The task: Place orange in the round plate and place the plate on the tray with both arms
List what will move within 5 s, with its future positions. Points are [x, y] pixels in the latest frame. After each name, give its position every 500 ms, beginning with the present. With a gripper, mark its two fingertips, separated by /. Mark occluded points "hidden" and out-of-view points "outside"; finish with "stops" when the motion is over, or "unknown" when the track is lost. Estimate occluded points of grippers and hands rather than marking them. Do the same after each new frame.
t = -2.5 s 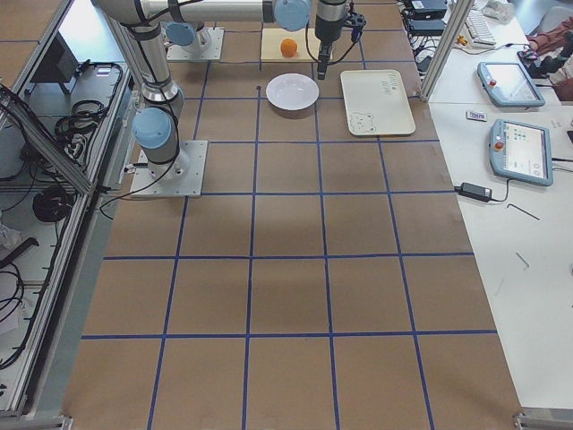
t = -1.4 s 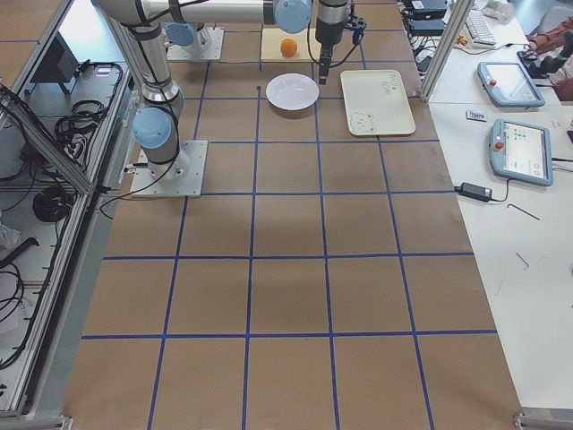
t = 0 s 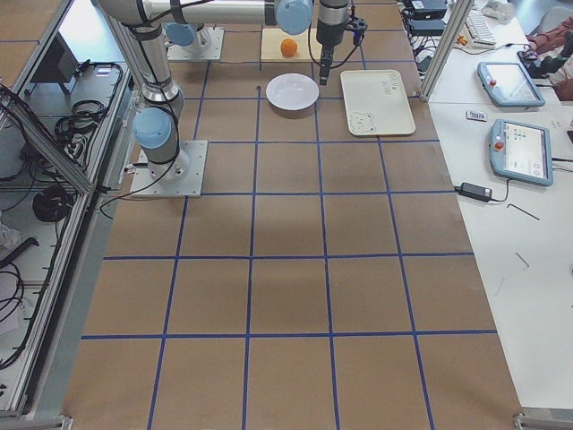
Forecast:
orange: [288, 47] [288, 47] [288, 47] [289, 48] [291, 48] [293, 48] [292, 57] [288, 75] [293, 85] [302, 88] [302, 87]
robot's left gripper: outside outside [293, 13]/[283, 22] [294, 31]/[283, 39] [295, 38]/[284, 47] [296, 40]/[288, 47] [295, 47]/[290, 56] [285, 68]/[283, 79] [286, 78]/[286, 89] [295, 65]/[296, 78] [304, 24]/[306, 36]
robot's right gripper: [326, 67]/[323, 85] [326, 68]/[323, 85] [326, 68]/[323, 85] [325, 69]/[322, 86] [327, 70]/[324, 88] [327, 71]/[324, 88] [327, 71]/[324, 89] [327, 72]/[324, 89] [325, 74]/[322, 91] [327, 79]/[324, 96] [324, 85]/[321, 102]

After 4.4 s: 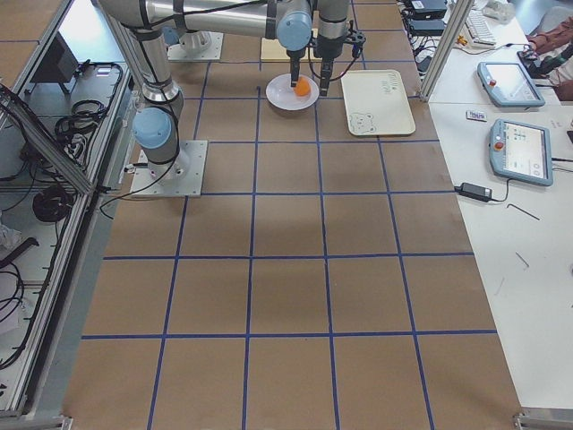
white round plate: [292, 91] [292, 91] [292, 91] [292, 91] [292, 91] [292, 91] [292, 91] [292, 91] [292, 89] [296, 87] [310, 82]
robot's left gripper: [293, 70]/[293, 83] [303, 35]/[304, 47] outside outside outside stops
robot's right gripper: [327, 79]/[324, 95] [325, 82]/[322, 99] [320, 90]/[317, 109] [310, 99]/[310, 120] [302, 101]/[304, 121] [301, 98]/[304, 116] [298, 97]/[301, 116] [295, 94]/[298, 112] [296, 99]/[297, 105] [299, 100]/[300, 101] [309, 92]/[309, 94]

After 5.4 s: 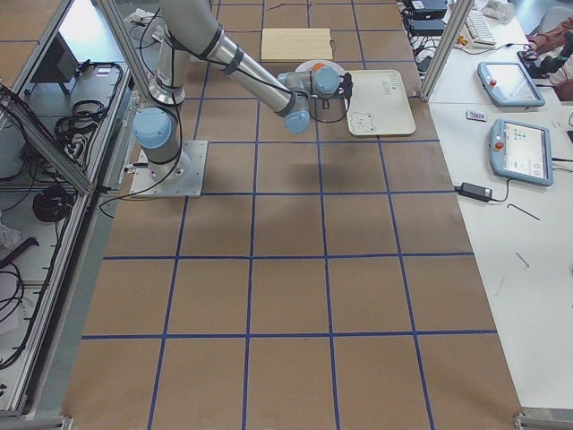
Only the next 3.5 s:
orange: [320, 71] [347, 77] [372, 83] hidden hidden hidden hidden [371, 86]
white round plate: [321, 78] [347, 84] [372, 91] stops
robot's right gripper: [326, 93]/[326, 95] [362, 102]/[362, 104] [374, 105]/[374, 106] [376, 104]/[375, 110] [382, 92]/[380, 113] [372, 85]/[368, 107] [351, 76]/[347, 96] [330, 70]/[326, 89]

